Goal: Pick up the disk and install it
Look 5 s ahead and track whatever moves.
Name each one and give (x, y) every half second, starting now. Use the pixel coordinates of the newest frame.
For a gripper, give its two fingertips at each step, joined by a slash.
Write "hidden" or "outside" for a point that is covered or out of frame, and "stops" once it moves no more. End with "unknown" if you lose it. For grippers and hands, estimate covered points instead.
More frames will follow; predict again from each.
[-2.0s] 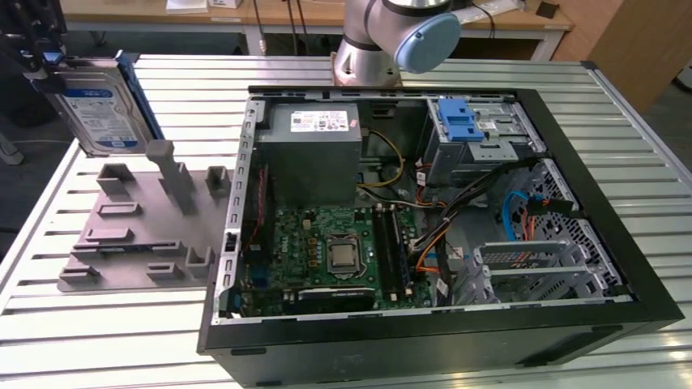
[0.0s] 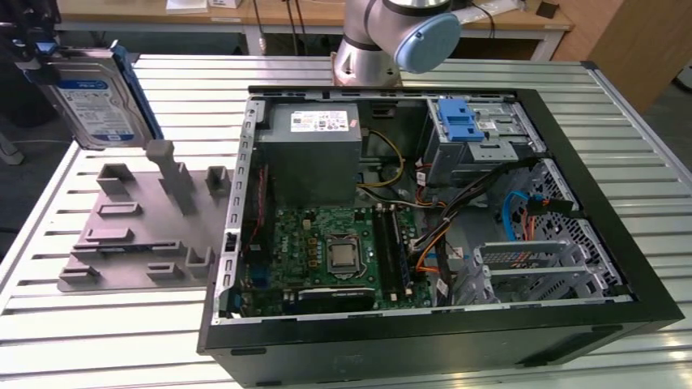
hard disk in blue caddy: (101, 98) (99, 96) (97, 94) (96, 91) (95, 89) (94, 86) (92, 83) (91, 81) (90, 79) (88, 77) (87, 74)
gripper: (66, 75)/(57, 88) (65, 73)/(55, 86) (63, 70)/(53, 83) (61, 67)/(51, 80) (59, 64)/(49, 77) (56, 59)/(46, 73) (54, 56)/(44, 69) (53, 54)/(43, 68) (52, 52)/(41, 65) (50, 50)/(40, 63) (49, 47)/(38, 60)

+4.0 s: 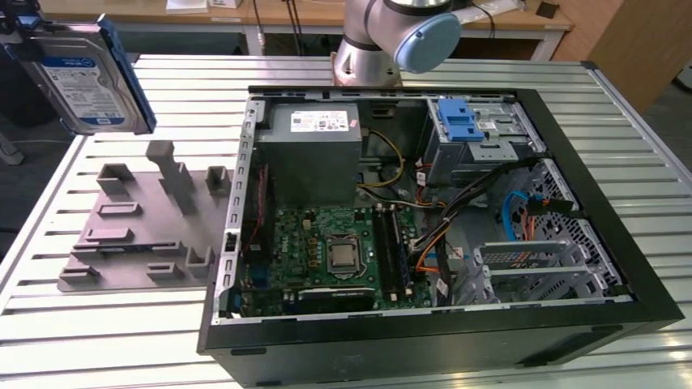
hard disk in blue caddy: (90, 79) (88, 77) (87, 74) (85, 71) (84, 69) (83, 66) (81, 63) (79, 60) (78, 58) (76, 55) (74, 52)
gripper: (52, 52)/(41, 65) (50, 50)/(40, 63) (49, 47)/(38, 60) (46, 44)/(35, 57) (44, 41)/(33, 53) (42, 37)/(31, 50) (40, 35)/(29, 48) (39, 32)/(27, 44) (36, 28)/(24, 41) (34, 25)/(22, 38) (32, 21)/(20, 34)

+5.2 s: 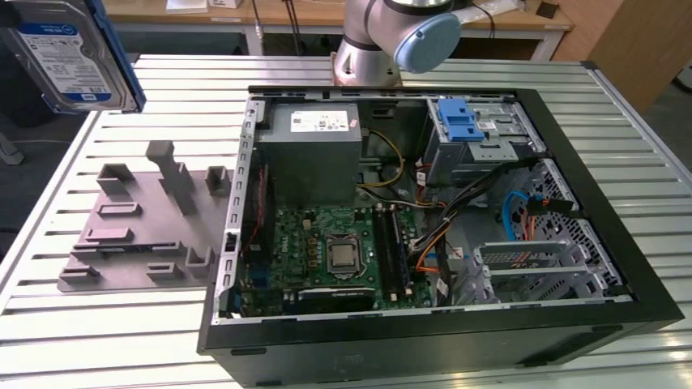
hard disk in blue caddy: (73, 51) (70, 45) (66, 37) (61, 28) (57, 20) (54, 16) (50, 22) (53, 25) (66, 27) (80, 29) (93, 30)
gripper: (31, 19)/(18, 32) (27, 14)/(15, 26) (21, 4)/(8, 17) outside outside outside outside outside outside outside/(14, 2) outside/(30, 3)

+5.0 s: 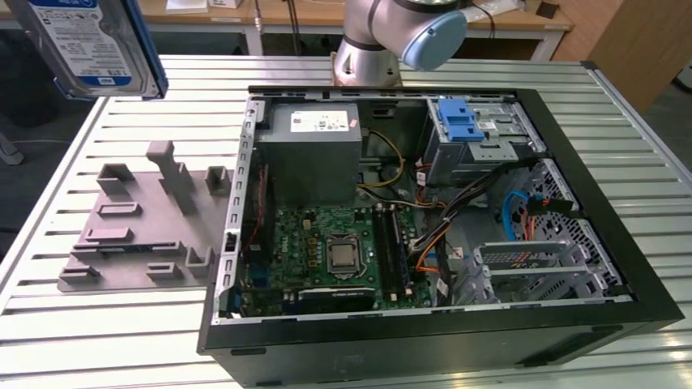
hard disk in blue caddy: (93, 30) (103, 30) (113, 30) (124, 30) (133, 31) (142, 31) (149, 31) (155, 31) (162, 31) (168, 33) (173, 36)
gripper: outside/(30, 3) outside/(44, 3) outside/(56, 3) outside/(67, 4) outside/(78, 4) outside/(89, 4) outside/(97, 4) outside/(105, 5) outside/(113, 5) outside/(122, 6) outside/(124, 10)

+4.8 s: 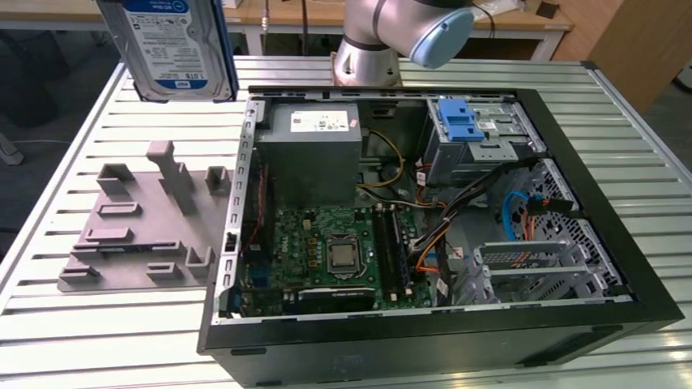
hard disk in blue caddy: (172, 33) (176, 39) (179, 45) (183, 51) (197, 52) (212, 53) (227, 55) (239, 56) (250, 56) (261, 57) (272, 59)
gripper: outside/(124, 7) (132, 0)/(123, 14) (132, 7)/(123, 21) (143, 10)/(134, 25) (159, 12)/(151, 27) (176, 14)/(169, 29) (192, 15)/(186, 30) (204, 16)/(199, 31) (216, 17)/(212, 32) (228, 18)/(224, 33) (240, 20)/(237, 35)

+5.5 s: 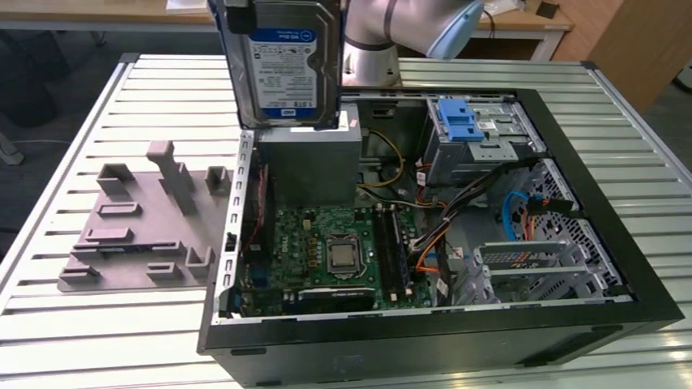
hard disk in blue caddy: (285, 59) (297, 62) (304, 69) (315, 77) (326, 85) (339, 87) (352, 89) (365, 91) (369, 93) stops
gripper: (254, 21)/(251, 36) (267, 24)/(265, 39) (275, 32)/(273, 48) (280, 43)/(279, 60) (298, 49)/(297, 66) (318, 51)/(318, 69) (328, 53)/(329, 71) (336, 55)/(337, 72) (336, 55)/(338, 73) (337, 57)/(339, 74) (337, 61)/(339, 79)

